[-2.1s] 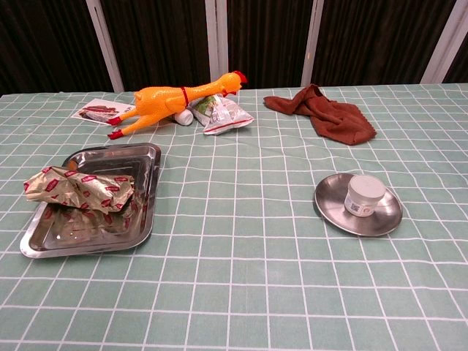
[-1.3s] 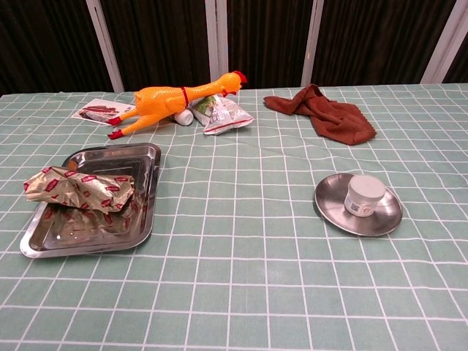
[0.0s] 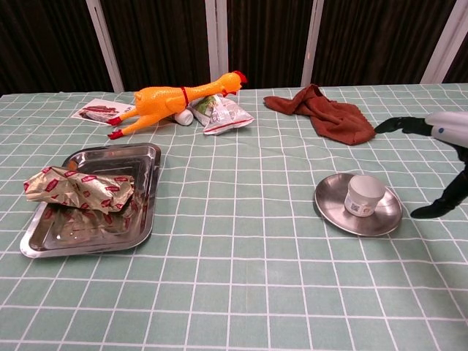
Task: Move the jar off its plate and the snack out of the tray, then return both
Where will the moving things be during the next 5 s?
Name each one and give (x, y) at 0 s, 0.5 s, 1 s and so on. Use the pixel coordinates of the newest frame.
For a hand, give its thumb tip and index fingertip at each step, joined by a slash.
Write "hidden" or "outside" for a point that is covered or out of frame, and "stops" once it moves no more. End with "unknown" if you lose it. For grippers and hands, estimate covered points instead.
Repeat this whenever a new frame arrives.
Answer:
small white jar: (364, 195) (364, 195) (364, 195) (364, 195) (363, 196) (357, 194) (326, 179) (268, 179) (247, 196) (244, 216) (245, 219)
right robot hand: (412, 214)/(375, 131) (384, 219)/(354, 154) (369, 216)/(341, 162) (366, 209)/(346, 166) (364, 209)/(349, 174) (351, 205)/(345, 177) (320, 191)/(314, 162) (261, 190)/(257, 161) (240, 206)/(236, 178) (240, 227)/(230, 199) (272, 214)/(244, 162)

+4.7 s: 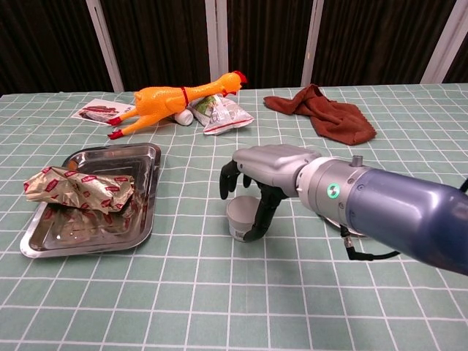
gold foil snack packet: (80, 189) (80, 189) (80, 189) (80, 189) (80, 189) (84, 187) (88, 176) (98, 135) (142, 95) (198, 112) (208, 147)
left robot hand: outside outside outside (0, 146)/(17, 95) (14, 193)/(53, 141) (44, 197)/(73, 159) (63, 190)/(86, 160) (74, 151)/(93, 117) (119, 113)/(134, 75) (174, 126)/(187, 94) (187, 160)/(202, 130)
right robot hand: (244, 238)/(224, 198) (290, 197)/(258, 137) outside outside outside outside outside outside outside outside outside

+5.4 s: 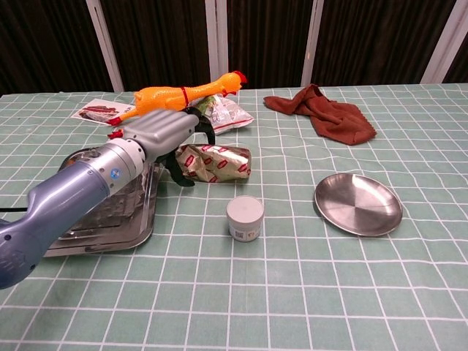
small white jar: (245, 219) (245, 219) (245, 219) (245, 219) (245, 219) (245, 219) (246, 218) (246, 216) (258, 182) (324, 156) (377, 187)
left robot hand: (193, 184)/(212, 144) (167, 131)/(186, 79) outside outside outside outside outside outside outside outside outside
right robot hand: outside outside outside (338, 215)/(297, 138) (258, 245)/(228, 176) (244, 242)/(222, 188) (244, 236)/(230, 191) (242, 230)/(235, 194) (254, 196)/(248, 160) (320, 167)/(314, 134) (373, 197)/(366, 167)

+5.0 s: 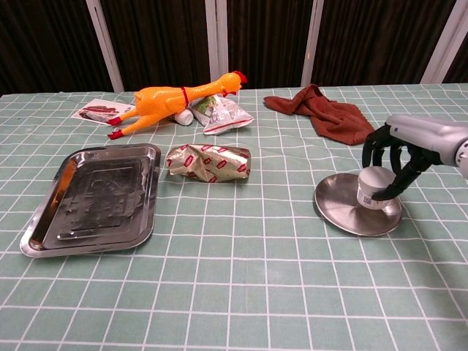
small white jar: (377, 187) (371, 197) stops
gold foil snack packet: (209, 162) (209, 162) (209, 162) (209, 162) (209, 162) (209, 162) (210, 153) (181, 115) (40, 92) (37, 147) (66, 187)
left robot hand: outside outside outside (78, 134)/(101, 82) (142, 158)/(162, 111) (191, 168)/(203, 135) (208, 158)/(213, 134) (177, 120)/(182, 92) (28, 99)/(36, 66) (16, 152)/(35, 126) (55, 188)/(73, 162)
right robot hand: (373, 197)/(366, 167) (384, 201)/(361, 150) outside outside outside outside outside outside outside outside outside

